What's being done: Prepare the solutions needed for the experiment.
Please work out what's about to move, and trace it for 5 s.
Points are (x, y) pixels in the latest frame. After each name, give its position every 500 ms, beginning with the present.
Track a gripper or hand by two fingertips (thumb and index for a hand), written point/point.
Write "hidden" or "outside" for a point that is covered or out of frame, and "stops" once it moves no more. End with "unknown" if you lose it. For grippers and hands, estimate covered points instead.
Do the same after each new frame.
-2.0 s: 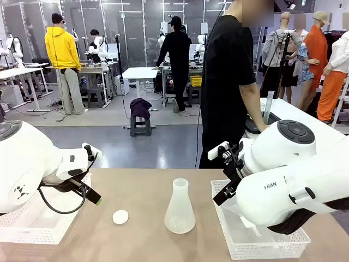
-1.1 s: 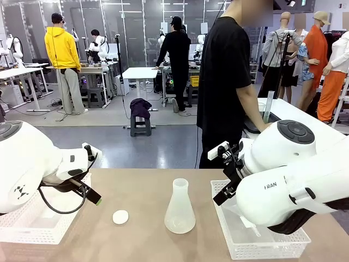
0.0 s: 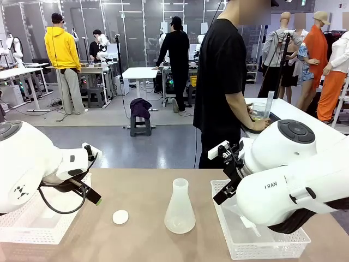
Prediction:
plastic graduated cylinder: (268, 110) (268, 110) (268, 110) (268, 109) (257, 108) (238, 106) (217, 105) (186, 111) (155, 117) (149, 127) (147, 135)
clear plastic beaker: (258, 112) (258, 112) (258, 112) hidden hidden hidden (241, 112) (219, 120) (196, 127) (192, 140) (189, 150)
hand on the left: (266, 120)/(270, 121) (264, 121)/(269, 123) (264, 120)/(269, 122) (265, 117)/(270, 120) (255, 115)/(259, 119) (239, 112)/(241, 117) (220, 111)/(220, 117) (190, 117)/(188, 123) (159, 122)/(156, 129) (155, 131)/(151, 139) (153, 139)/(147, 148)
hand on the right: (252, 104)/(251, 110) (252, 104)/(251, 110) outside outside outside outside (238, 102)/(244, 103) (219, 107)/(225, 109) (201, 112)/(207, 116) (199, 125)/(205, 130) (197, 133)/(203, 139)
robot's left gripper: (98, 201)/(80, 189) (99, 192)/(81, 180) (99, 177)/(79, 166) (98, 176)/(77, 165) (103, 164)/(83, 164) (98, 147)/(86, 155) (102, 152)/(87, 158) (97, 143)/(90, 152) (103, 144)/(106, 155) (100, 143)/(105, 154) (93, 148)/(102, 156)
robot's right gripper: (236, 188)/(218, 202) (245, 172)/(225, 185) (257, 156)/(234, 169) (258, 156)/(235, 169) (247, 169)/(223, 170) (233, 167)/(211, 157) (235, 167)/(213, 158) (223, 168)/(207, 147) (221, 168)/(209, 145) (221, 169)/(209, 146) (214, 167)/(203, 143)

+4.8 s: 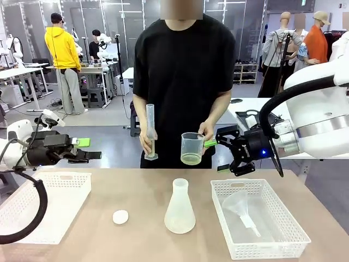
plastic graduated cylinder: (151, 133) (141, 139) (137, 142) (134, 144) (139, 143) (146, 145) (147, 145) (147, 145) (148, 144) stops
clear plastic beaker: (192, 148) (185, 152) (185, 152) (186, 153) (187, 154) (186, 158) (188, 158) stops
hand on the left: (156, 136)/(152, 145) (147, 142)/(141, 152) (143, 146)/(139, 155) (141, 148)/(138, 157) (145, 147)/(142, 156) (152, 149)/(147, 156) (154, 149)/(150, 156) (154, 148)/(150, 155) (154, 148)/(150, 156) stops
hand on the right: (200, 132)/(206, 138) (193, 135)/(198, 141) (191, 135)/(198, 140) (190, 135)/(198, 138) (191, 136)/(199, 140) (192, 141)/(200, 145) (195, 140)/(202, 145) stops
robot's left gripper: (92, 143)/(102, 154) (97, 145)/(101, 150) (98, 147)/(99, 150) (95, 145)/(98, 153) (91, 152)/(94, 164) stops
robot's right gripper: (217, 169)/(205, 145) (212, 166)/(201, 142) (213, 166)/(202, 142) (218, 166)/(204, 147) (226, 162)/(210, 155) (225, 163)/(211, 159) (220, 163)/(215, 171) (222, 162)/(216, 170) (232, 169)/(239, 185) (231, 171)/(241, 188) (234, 183)/(248, 198)

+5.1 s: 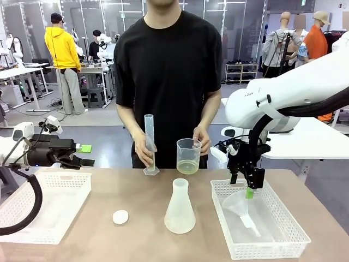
translucent plastic funnel: (239, 208) (239, 208) (239, 208) (240, 208) (240, 208) (240, 207) (241, 177) (242, 141) (242, 126) (238, 125) (191, 120)
robot's right gripper: (233, 185)/(248, 198) (230, 192)/(245, 203) (235, 201)/(250, 209) (241, 205)/(248, 210) (245, 207)/(245, 207) (244, 205)/(245, 205) (243, 181)/(244, 182) (247, 139)/(248, 141) (248, 129)/(248, 131) (241, 128)/(242, 130) (199, 125)/(200, 127)

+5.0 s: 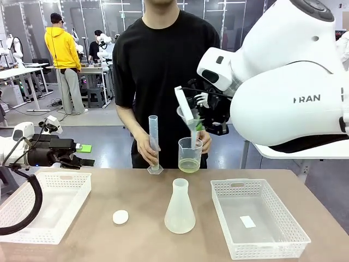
translucent plastic funnel: (191, 120) (177, 126) (178, 137) (179, 146) (179, 152) (177, 158) (177, 165) (177, 172) stops
robot's right gripper: (199, 125)/(200, 127) (184, 132)/(185, 134) (186, 141)/(187, 144) (187, 153)/(188, 156) (186, 159)/(187, 161) (183, 166)/(184, 168) (182, 173)/(183, 175) (182, 175)/(184, 182) (181, 172)/(187, 186) stops

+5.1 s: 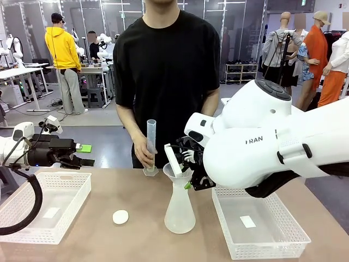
plastic graduated cylinder: (151, 148) (147, 147) (145, 144) (143, 145) (143, 148) (143, 147) (142, 146) (141, 143) (142, 142) stops
clear plastic beaker: (188, 155) (193, 152) (202, 146) (206, 143) (206, 146) (206, 147) (205, 146) (206, 145) (205, 145) (203, 144) (202, 143)
hand on the left: (157, 152)/(153, 158) (153, 149)/(149, 155) (147, 143)/(143, 153) (145, 140)/(140, 152) (145, 142)/(138, 154) (145, 142)/(137, 153) (144, 140)/(136, 151) (144, 138)/(136, 148) (145, 136)/(136, 146) (147, 135)/(137, 144) (148, 135)/(139, 145)
hand on the right: outside outside outside (208, 121)/(217, 127) (204, 124)/(212, 129) (199, 126)/(207, 130) (194, 127)/(201, 129) (192, 127)/(199, 129) (188, 127)/(195, 130) (183, 128)/(189, 130) (186, 126)/(193, 129)
robot's right gripper: (180, 172)/(186, 187) (184, 166)/(190, 182) (211, 159)/(215, 175) (218, 158)/(220, 173) (225, 160)/(225, 173) (229, 171)/(223, 176) (235, 177)/(228, 175) (236, 177)/(229, 174) (237, 170)/(233, 160) (235, 166)/(235, 154) (235, 167)/(235, 154)

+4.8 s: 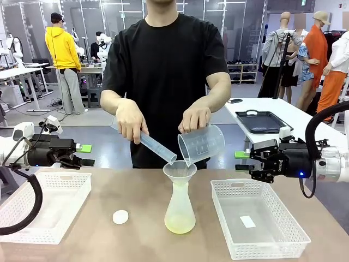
plastic graduated cylinder: (143, 139) (146, 143) (147, 145) (145, 143) (148, 142) (155, 141) (162, 140) (213, 151) (223, 168) (230, 178) (230, 178)
clear plastic beaker: (201, 145) (204, 142) (205, 141) (199, 149) (201, 151) (209, 149) (217, 146) (255, 171) (255, 186) (255, 195) (255, 195)
hand on the left: (148, 134)/(137, 143) (148, 137)/(141, 149) (147, 140)/(144, 153) (148, 144)/(143, 150) (152, 145)/(148, 148) (158, 144)/(157, 147) (164, 142)/(166, 147) (213, 148)/(218, 154) (220, 165)/(225, 175) (202, 169)/(205, 179) (165, 160)/(163, 165)
hand on the right: (181, 129)/(187, 131) (195, 122)/(203, 126) (206, 118)/(215, 123) (203, 129)/(210, 134) (205, 132)/(212, 137) (210, 130)/(217, 134) (215, 128)/(222, 132) (251, 150)/(261, 154) (256, 166)/(268, 170) (257, 168)/(267, 173) (231, 156)/(236, 162)
robot's right gripper: (235, 167)/(235, 155) (235, 167)/(235, 154) (235, 167)/(235, 154) (235, 167)/(235, 154) (236, 169)/(235, 157) (242, 166)/(233, 156) (241, 161)/(231, 152) (235, 162)/(224, 154) (218, 156)/(206, 151) (209, 152)/(195, 146) (210, 152)/(197, 147)

